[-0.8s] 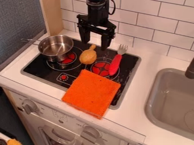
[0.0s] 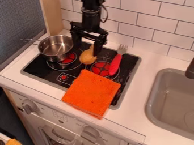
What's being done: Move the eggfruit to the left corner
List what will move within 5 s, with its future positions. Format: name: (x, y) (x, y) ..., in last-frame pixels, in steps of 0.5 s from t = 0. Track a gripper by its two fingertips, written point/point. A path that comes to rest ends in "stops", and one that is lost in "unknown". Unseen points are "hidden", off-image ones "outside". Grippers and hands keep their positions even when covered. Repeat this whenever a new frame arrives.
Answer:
yellow toy chicken drumstick: (89, 56) (88, 54) (93, 54) (89, 43) (68, 39) (32, 55) (26, 66) (27, 68) (28, 71) (30, 76) (30, 76)
black robot gripper: (77, 48)/(96, 56) (76, 55)/(94, 61) (83, 57)/(99, 63) (80, 47)/(95, 53) (59, 43)/(75, 49) (21, 60)/(40, 64) (15, 71)/(34, 75) (15, 73)/(34, 77) (15, 75)/(36, 79) (17, 75)/(38, 79) (20, 66)/(40, 74)

